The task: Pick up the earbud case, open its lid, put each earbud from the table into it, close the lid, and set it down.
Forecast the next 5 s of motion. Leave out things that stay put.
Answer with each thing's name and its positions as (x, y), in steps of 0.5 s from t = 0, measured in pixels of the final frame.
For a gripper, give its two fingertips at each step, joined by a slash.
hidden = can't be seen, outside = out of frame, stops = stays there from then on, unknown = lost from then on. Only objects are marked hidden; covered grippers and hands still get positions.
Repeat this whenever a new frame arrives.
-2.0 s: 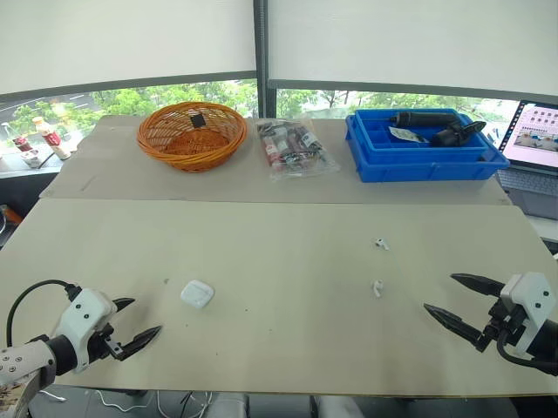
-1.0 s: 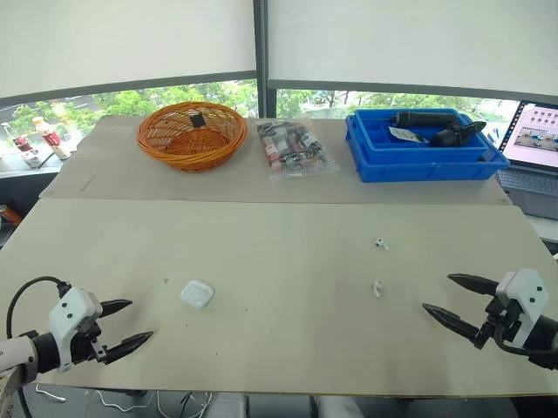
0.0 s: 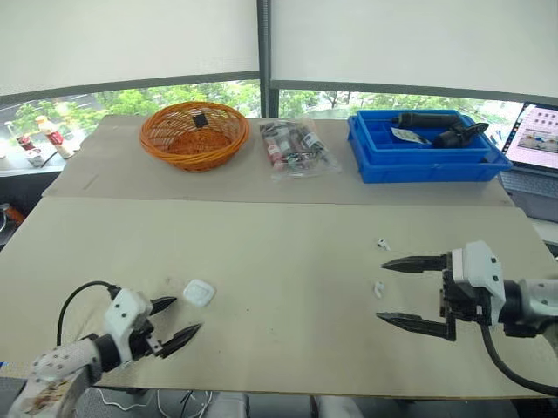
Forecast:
white earbud case: (198, 293) (198, 293) (198, 293) (198, 293) (228, 299) (274, 280) (294, 273) (299, 275) (307, 279) (311, 284) (312, 287)
left gripper: (177, 298)/(202, 324) (200, 270)/(224, 292) (196, 276)/(225, 293) (191, 280)/(216, 292) (226, 282)/(247, 301) (279, 261)/(288, 294) (303, 253)/(306, 291) (298, 256)/(302, 296) (288, 263)/(291, 304) (294, 269)/(297, 309) (303, 277)/(305, 301)
right gripper: (381, 266)/(376, 313) (361, 263)/(358, 313) (361, 266)/(360, 316) (354, 258)/(355, 309) (350, 248)/(345, 296) (325, 262)/(309, 290) (309, 268)/(292, 284) (308, 271)/(296, 284) (314, 273)/(304, 289) (316, 276)/(310, 293) (315, 279)/(310, 297)

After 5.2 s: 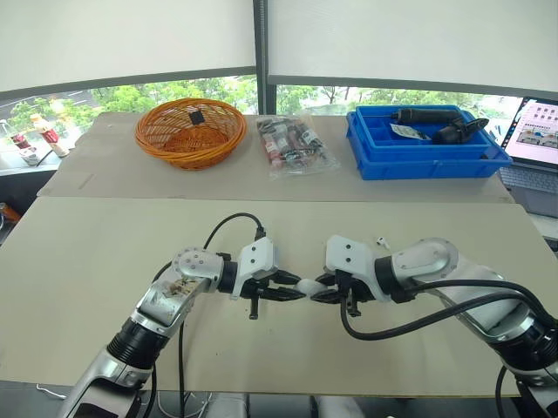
white earbud case: (311, 287) (310, 286) (310, 287) (297, 276) (276, 256) (254, 236) (251, 235) (251, 239) (252, 242) (250, 247) (249, 253)
left gripper: (303, 280)/(306, 295) (302, 280)/(305, 295) (300, 283)/(304, 298) (288, 275)/(293, 289) (268, 257)/(274, 269) (247, 240)/(256, 249) (244, 240)/(253, 248) (244, 244)/(253, 252) (245, 247)/(253, 255) (243, 252)/(251, 260) (241, 259)/(249, 267)
right gripper: (314, 280)/(310, 298) (313, 264)/(309, 296) (314, 251)/(308, 285) (351, 262)/(339, 292) (411, 287)/(387, 312) (471, 312)/(436, 333) (454, 307)/(424, 320) (418, 293)/(397, 298) (385, 282)/(376, 285) (384, 295)/(384, 311) (386, 311)/(389, 333)

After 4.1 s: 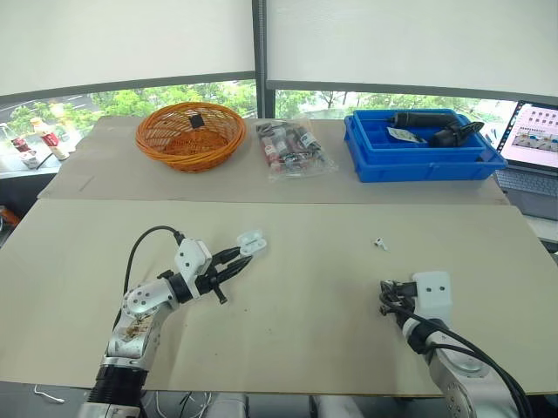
white earbud case: (252, 242) (250, 248) (248, 255) (248, 259) (252, 261) (254, 263) (257, 257) (264, 238) (280, 213) (276, 222) (267, 253)
white earbud: hidden hidden hidden (402, 346) (404, 347) (404, 347) hidden hidden (281, 218) (321, 233) (386, 344)
left gripper: (245, 247)/(253, 255) (243, 254)/(251, 262) (241, 260)/(249, 268) (240, 265)/(248, 273) (244, 266)/(252, 275) (246, 268)/(255, 277) (250, 261)/(259, 270) (257, 243)/(266, 252) (274, 221)/(284, 229) (269, 228)/(279, 236) (259, 258)/(268, 267)
right gripper: (383, 282)/(380, 293) (384, 298)/(385, 315) (386, 314)/(390, 337) (389, 328)/(396, 356) (393, 330)/(403, 360) (395, 336)/(406, 359) (380, 320)/(384, 333) (333, 264)/(329, 273) (283, 214)/(276, 216) (323, 232)/(315, 234) (381, 338)/(379, 350)

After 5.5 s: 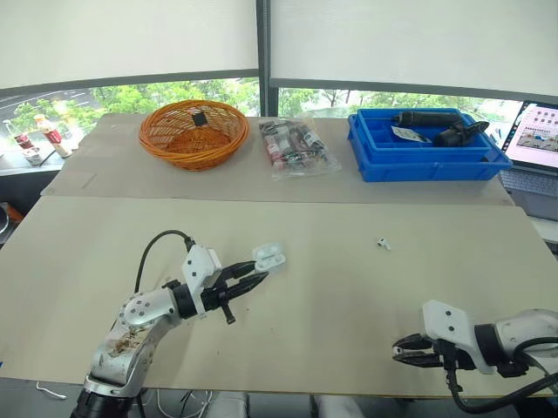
white earbud case: (269, 258) (268, 259) (270, 264) (272, 266) (273, 265) (273, 264) (275, 265) (278, 259) (286, 243) (296, 222) (297, 216)
white earbud: (399, 351) (394, 353) (397, 355) (397, 355) (397, 355) (397, 355) hidden (368, 304) (346, 276) (311, 231) (294, 216)
left gripper: (261, 262)/(269, 272) (259, 264)/(268, 273) (262, 268)/(270, 278) (263, 268)/(272, 279) (264, 268)/(273, 278) (264, 268)/(274, 278) (266, 268)/(276, 278) (269, 263)/(279, 273) (278, 247)/(288, 257) (289, 227)/(300, 235) (291, 220)/(302, 228)
right gripper: (392, 346)/(392, 357) (385, 341)/(385, 368) (394, 331)/(398, 361) (392, 333)/(397, 367) (390, 337)/(393, 366) (389, 342)/(390, 365) (391, 348)/(392, 364) (374, 320)/(374, 331) (343, 269)/(341, 277) (312, 219)/(307, 223) (321, 209)/(312, 213)

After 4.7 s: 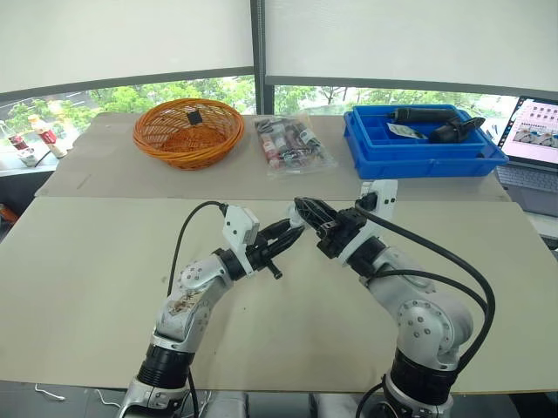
white earbud case: (300, 214) (296, 217) (292, 220) (288, 224) (287, 234) (286, 244) (287, 242) (286, 250) (285, 258) (286, 261) (289, 265)
white earbud: (296, 212) (292, 218) (288, 223) (285, 229) (283, 240) (282, 250) (283, 248) (281, 256) (281, 264) (282, 267) (285, 271)
white earbud: hidden hidden hidden (385, 245) (385, 245) (385, 245) (384, 248) (398, 299) (418, 338) (434, 350) (434, 350)
left gripper: (294, 219)/(305, 226) (289, 222)/(300, 230) (284, 225)/(295, 233) (280, 229)/(290, 238) (279, 239)/(288, 248) (278, 248)/(287, 258) (279, 246)/(288, 256) (278, 254)/(286, 264) (277, 262)/(286, 272) (278, 266)/(288, 276) (281, 269)/(290, 280)
right gripper: (299, 199)/(294, 201) (335, 216)/(324, 221) (371, 232)/(354, 241) (400, 244)/(378, 256) (400, 237)/(375, 250) (399, 230)/(372, 244) (389, 242)/(375, 249) (396, 293)/(392, 302) (410, 325)/(413, 344) (421, 327)/(429, 357) (423, 323)/(430, 364)

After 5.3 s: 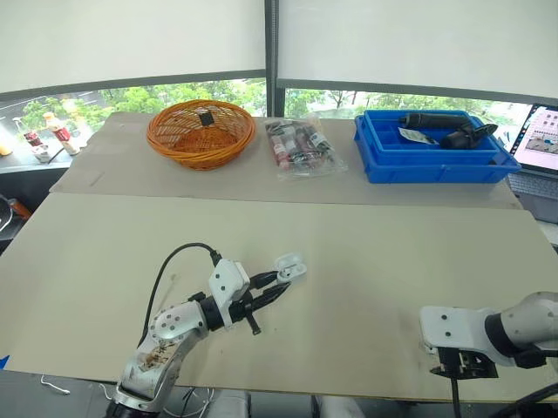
white earbud case: (290, 267) (292, 265) (293, 263) (300, 252) (311, 231) (311, 229) (311, 233) (336, 268) (334, 276) (325, 276) (319, 275)
white earbud: (286, 273) (287, 271) (289, 269) (296, 257) (307, 237) (306, 234) (306, 238) (329, 272) hidden hidden hidden
white earbud: (434, 350) hidden hidden hidden (323, 222) (316, 225) (318, 233) (343, 272) hidden hidden hidden
left gripper: (282, 272)/(291, 282) (283, 270)/(293, 280) (284, 268)/(294, 277) (291, 256)/(301, 266) (303, 235)/(313, 245) (303, 232)/(312, 242) (303, 236)/(311, 247) (325, 268)/(331, 282) (325, 273)/(330, 289) (319, 271)/(324, 287) (315, 270)/(320, 286)
right gripper: (424, 327)/(430, 371) (417, 315)/(420, 346) (410, 303)/(411, 321) (376, 264)/(373, 274) (325, 215)/(317, 223) (319, 216)/(312, 226) (341, 215)/(326, 235) (348, 233)/(342, 240) (355, 250)/(351, 255) (362, 267)/(358, 271) (366, 277)/(363, 281)

